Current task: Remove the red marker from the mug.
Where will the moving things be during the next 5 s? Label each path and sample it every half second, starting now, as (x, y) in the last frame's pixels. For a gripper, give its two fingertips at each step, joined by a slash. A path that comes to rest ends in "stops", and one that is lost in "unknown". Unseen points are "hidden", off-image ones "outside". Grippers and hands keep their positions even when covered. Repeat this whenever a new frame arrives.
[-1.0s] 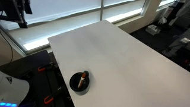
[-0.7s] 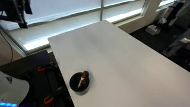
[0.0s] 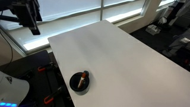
gripper: (38, 34)/(40, 22) (63, 38)/(59, 27) (65, 37)/(60, 27) (70, 43)/(64, 33) (80, 58)/(72, 48) (80, 72)/(74, 63) (82, 81)/(69, 72) (83, 82)/(68, 71) (82, 82)/(74, 76) (84, 85)/(75, 78) (82, 81)/(74, 77)

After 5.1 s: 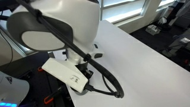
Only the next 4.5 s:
red marker: hidden hidden hidden hidden hidden (76, 76) (59, 54) (61, 51) (69, 57) (71, 64)
gripper: (82, 80)/(74, 76) (83, 80)/(75, 76) (85, 82)/(78, 78) (82, 83)/(79, 82) (82, 83)/(80, 82) (81, 74)/(78, 73) (61, 51)/(58, 50) (64, 49)/(62, 47) (74, 57)/(72, 55) (76, 65)/(74, 63)

